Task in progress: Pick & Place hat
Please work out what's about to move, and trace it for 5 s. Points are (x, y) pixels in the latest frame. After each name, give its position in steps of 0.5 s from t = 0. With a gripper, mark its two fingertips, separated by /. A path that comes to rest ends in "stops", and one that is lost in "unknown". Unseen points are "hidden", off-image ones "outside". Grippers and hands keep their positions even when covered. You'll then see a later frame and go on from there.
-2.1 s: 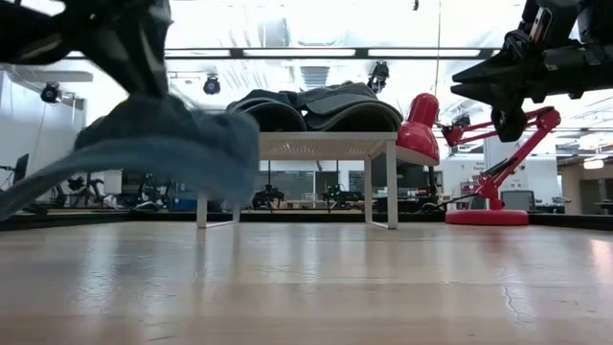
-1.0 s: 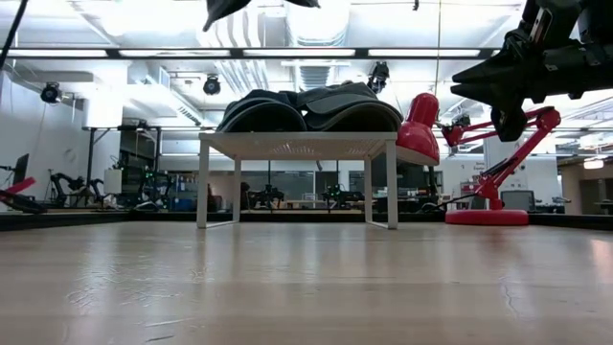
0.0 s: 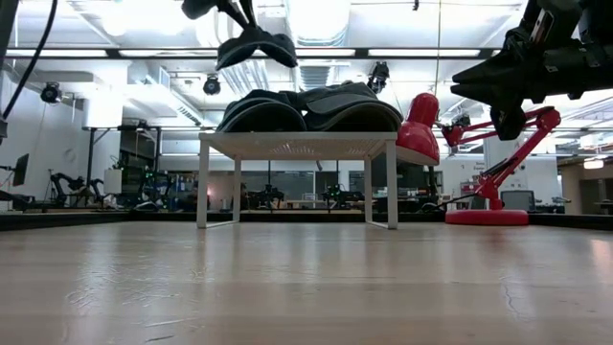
dark blue baseball cap: (257, 47) (264, 66) (264, 73) (258, 77) (260, 84) (262, 91) stops
robot's left gripper: (252, 31)/(254, 30) (264, 56)/(265, 56) (260, 58)/(261, 57) (256, 64)/(257, 64) (265, 81)/(269, 80) (266, 81)/(273, 78) (263, 76)/(280, 67) (264, 66)/(281, 55) stops

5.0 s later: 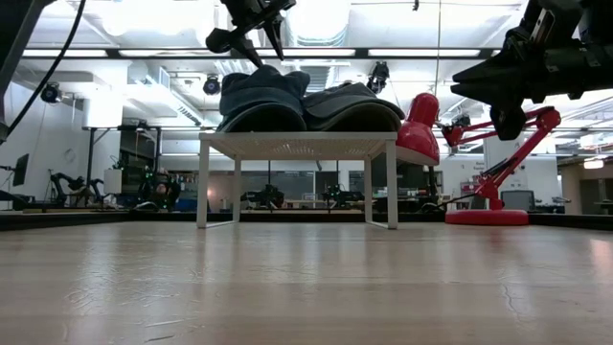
robot's left gripper: (264, 67)/(280, 57) (263, 67)/(279, 58) (262, 68)/(281, 57) (262, 56)/(285, 40) outside outside outside (170, 91)/(168, 49) (157, 79)/(134, 39) (152, 88)/(128, 55) (152, 92)/(129, 56)
robot's right gripper: (453, 79)/(452, 86) (453, 79)/(452, 86) (453, 79)/(452, 86) (453, 79)/(452, 86) (453, 79)/(452, 87) (454, 91)/(453, 98) (456, 101)/(455, 108) (454, 92)/(453, 99) (471, 60)/(467, 68) (488, 83)/(485, 90) (491, 88)/(487, 95)

